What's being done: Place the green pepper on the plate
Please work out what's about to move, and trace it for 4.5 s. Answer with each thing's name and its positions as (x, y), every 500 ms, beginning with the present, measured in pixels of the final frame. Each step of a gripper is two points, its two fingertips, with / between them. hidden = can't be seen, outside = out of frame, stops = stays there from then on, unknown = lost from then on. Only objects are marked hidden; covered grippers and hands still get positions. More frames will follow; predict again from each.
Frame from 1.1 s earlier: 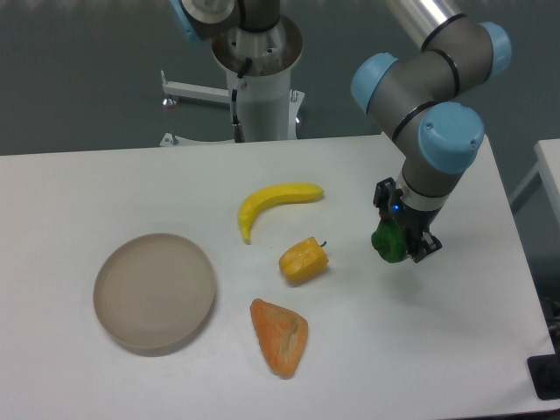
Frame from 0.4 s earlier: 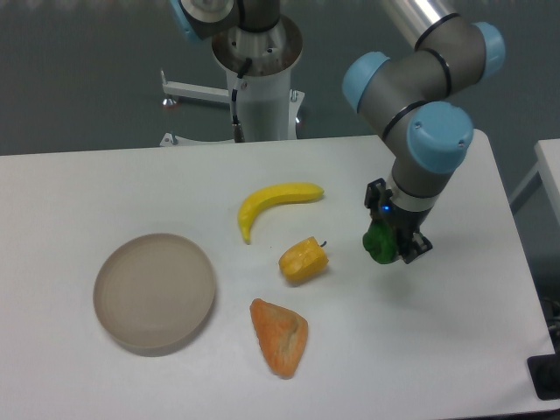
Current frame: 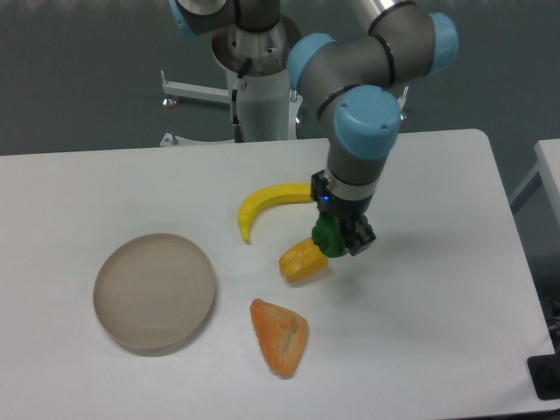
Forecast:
green pepper: (333, 236) (318, 234) (298, 232) (218, 255) (172, 282) (166, 290) (171, 291) stops
gripper: (335, 239)/(332, 236) (318, 238)/(315, 235) (300, 237)/(297, 234) (207, 255)/(204, 251) (165, 291)/(155, 280) (167, 295)/(138, 261) (282, 281)/(242, 253) (381, 258)/(351, 223) (391, 260)/(367, 222) (397, 259)/(372, 220)

